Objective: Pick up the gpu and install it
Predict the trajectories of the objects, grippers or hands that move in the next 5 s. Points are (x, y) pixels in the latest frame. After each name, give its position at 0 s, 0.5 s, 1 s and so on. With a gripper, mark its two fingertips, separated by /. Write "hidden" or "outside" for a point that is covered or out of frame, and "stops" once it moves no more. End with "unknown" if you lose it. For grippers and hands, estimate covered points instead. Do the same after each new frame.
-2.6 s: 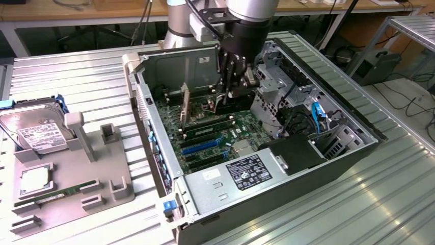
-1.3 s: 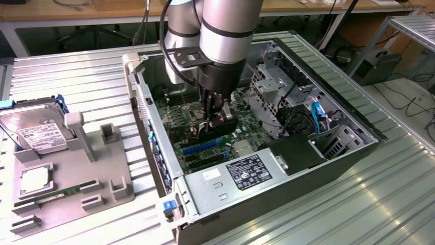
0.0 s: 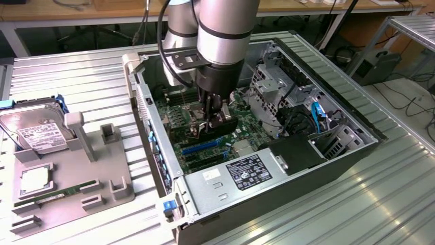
black graphics card: (215, 130) (214, 131) (213, 133) (213, 134) (212, 135) (212, 136) stops
gripper: (242, 123)/(245, 128) (242, 124)/(244, 129) (241, 125)/(244, 130) (241, 126)/(243, 131) (241, 129)/(243, 134) (240, 129)/(243, 135) stops

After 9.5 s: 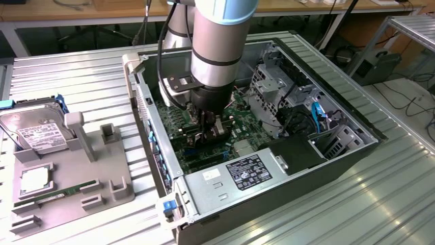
gripper: (236, 134)/(238, 139) (236, 134)/(238, 139) (236, 134)/(238, 139) (236, 134)/(238, 139) (235, 131)/(239, 141) (235, 131)/(239, 141) (236, 126)/(241, 136) (237, 121)/(242, 131) (237, 121)/(242, 131) (239, 125)/(240, 127) (239, 126)/(239, 126)

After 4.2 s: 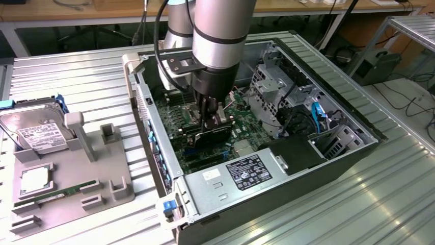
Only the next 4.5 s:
gripper: (238, 122)/(241, 130) (239, 126)/(239, 126) (239, 126)/(239, 126) (238, 128)/(238, 128) (237, 129)/(237, 129) (236, 130)/(236, 130) (235, 131)/(236, 131) (235, 132)/(235, 132) (235, 132)/(235, 133) (236, 129)/(236, 129)

